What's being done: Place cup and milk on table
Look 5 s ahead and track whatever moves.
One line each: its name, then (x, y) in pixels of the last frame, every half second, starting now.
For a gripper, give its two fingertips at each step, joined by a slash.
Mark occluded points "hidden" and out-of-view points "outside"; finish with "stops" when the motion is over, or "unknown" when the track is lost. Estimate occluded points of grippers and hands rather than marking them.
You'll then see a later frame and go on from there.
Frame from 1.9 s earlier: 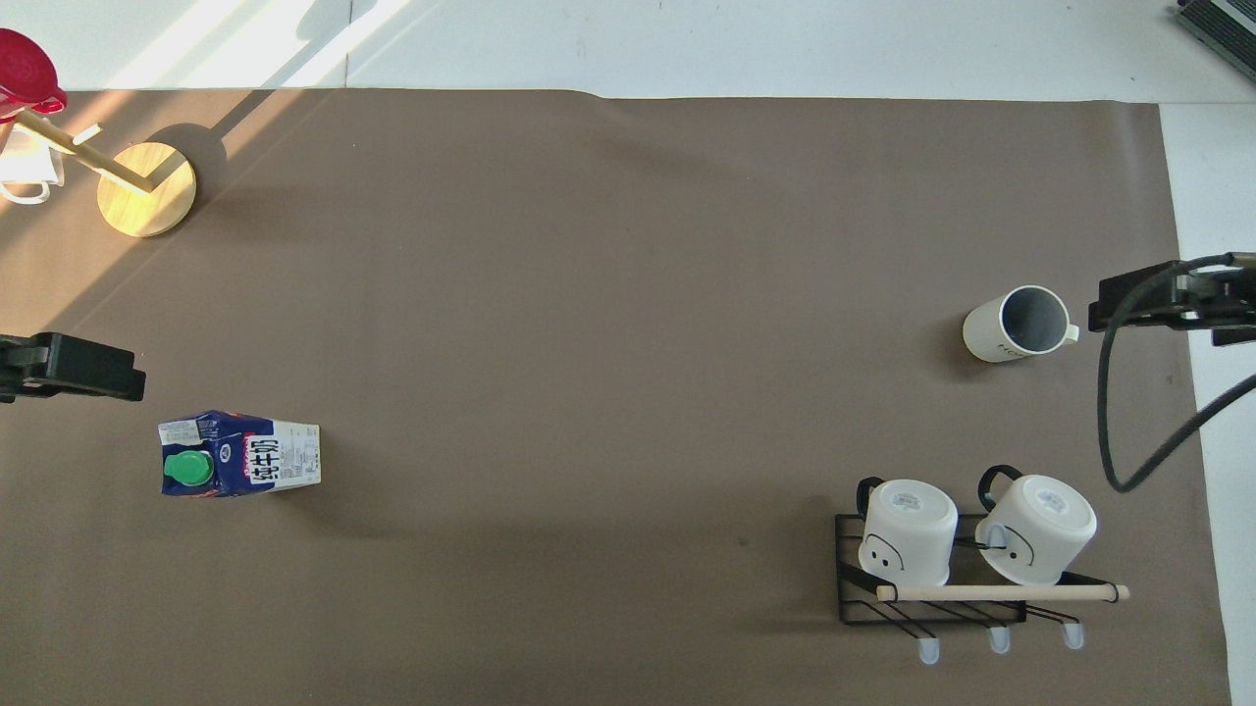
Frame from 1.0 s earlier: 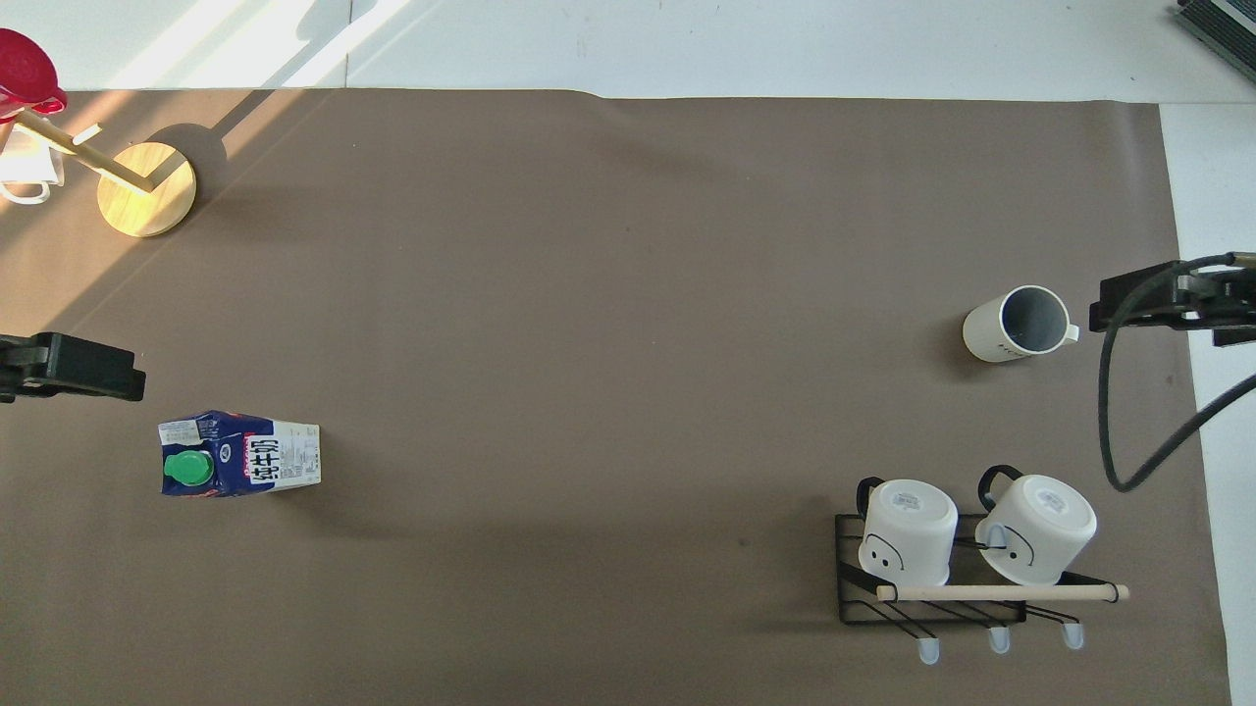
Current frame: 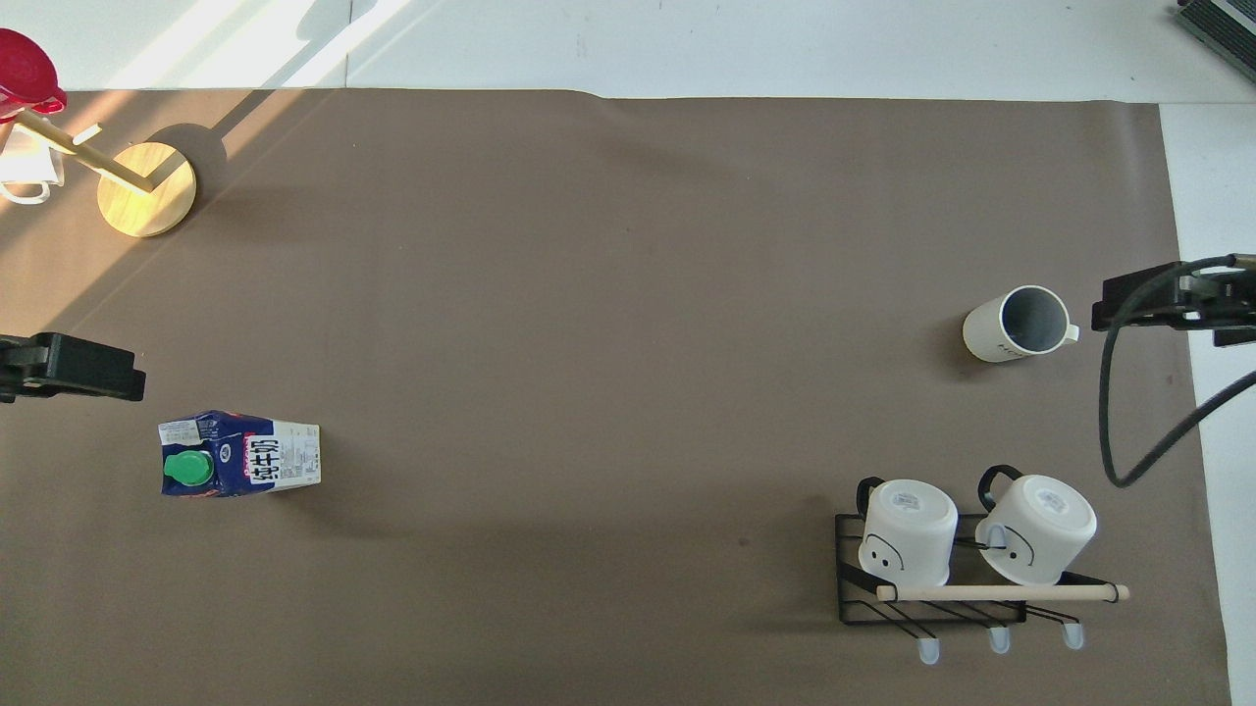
robot's right gripper: (1219, 331)/(1103, 316) (1213, 319)/(1098, 305) (1207, 312)/(1094, 298) (1215, 309)/(1102, 294) (1228, 302)/(1116, 287) (1169, 297)/(1067, 284) (1091, 299)/(1004, 288) (1047, 296)/(969, 294) (1028, 312)/(954, 310) (1015, 329)/(950, 327) (987, 329)/(970, 328)

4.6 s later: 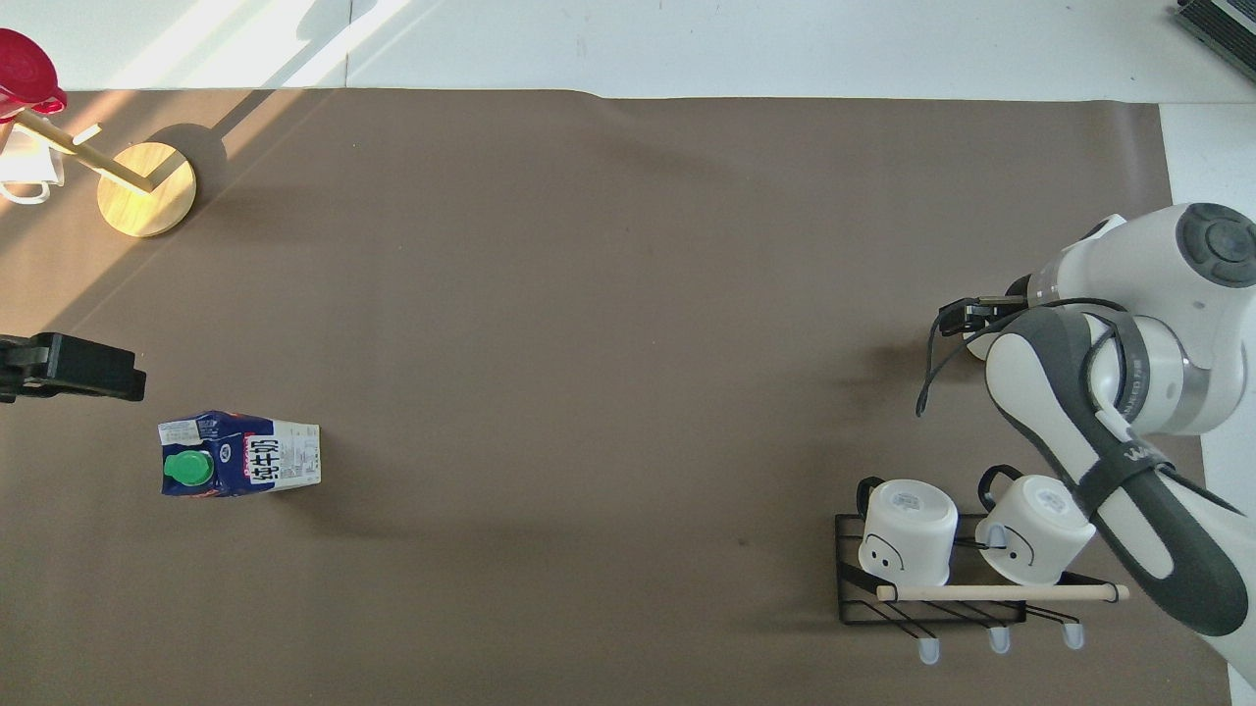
white mug with grey interior: (1018, 324) (1013, 324) (975, 318) (863, 312) (783, 320) hidden hidden (597, 420) stops
blue milk carton with green cap: (239, 453) (239, 453) (239, 453) (239, 453) (239, 453) (239, 453) (239, 453) (226, 425) (323, 431) (404, 435) (476, 412)
robot's left gripper: (129, 384)/(6, 387) (132, 384)/(9, 387) (164, 398)/(44, 397) (219, 435)/(117, 436) (225, 450)/(134, 450) (243, 465)/(157, 465) (232, 462)/(183, 461) (206, 432)/(166, 431) (303, 432)/(261, 436) (435, 433)/(395, 437) (481, 409)/(444, 412)
robot's right gripper: (1010, 329)/(950, 327) (981, 328)/(978, 328) (962, 314)/(959, 314) (829, 305)/(826, 306) (668, 350)/(665, 350) (578, 405)/(575, 405) (589, 416)/(552, 417) (609, 388)/(532, 386) (764, 336)/(679, 320) (1006, 297)/(911, 283) (1133, 325)/(1030, 300)

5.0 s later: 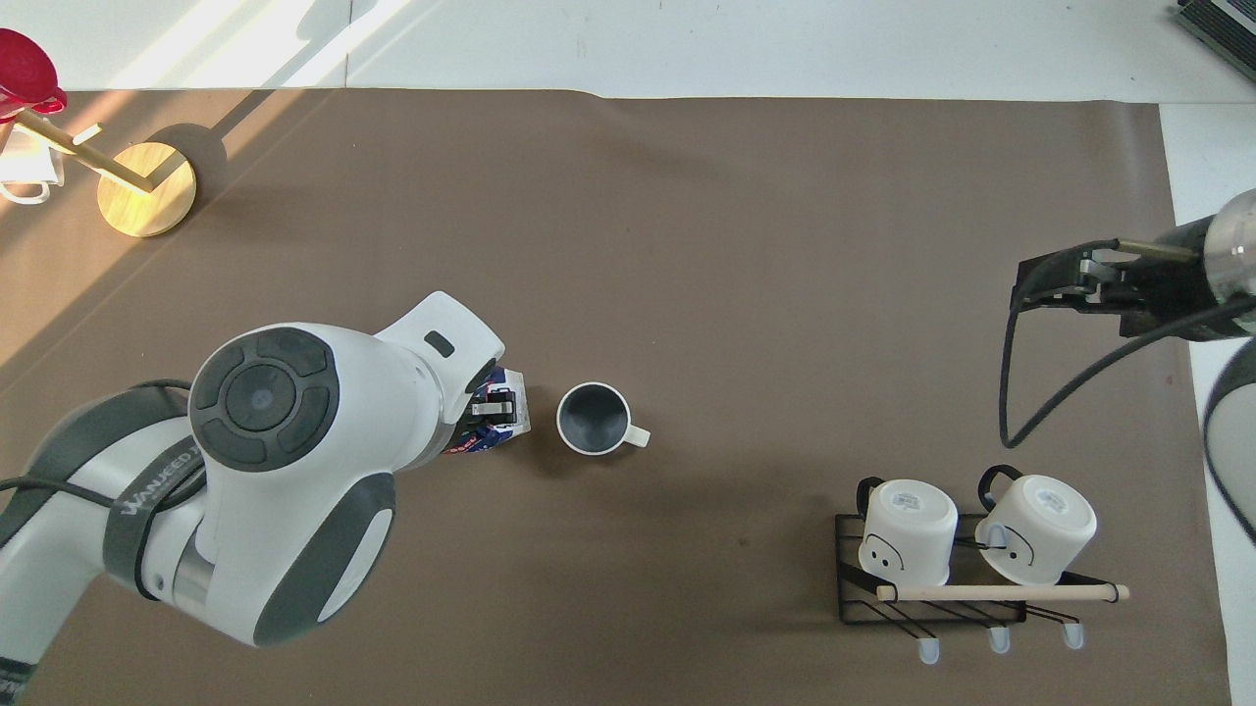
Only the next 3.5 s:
robot's left gripper: (480, 409)/(443, 412) (505, 421)/(469, 424) (507, 420)/(463, 425) (521, 410)/(436, 419) (434, 395)/(331, 407) (239, 386)/(125, 382) (159, 393)/(42, 390) (145, 392)/(25, 391)
robot's right gripper: (1128, 323)/(1025, 299) (1208, 322)/(1089, 309) (1196, 333)/(1077, 322) (1195, 335)/(1076, 324) (1191, 333)/(1072, 324) (1188, 323)/(1069, 314) stops

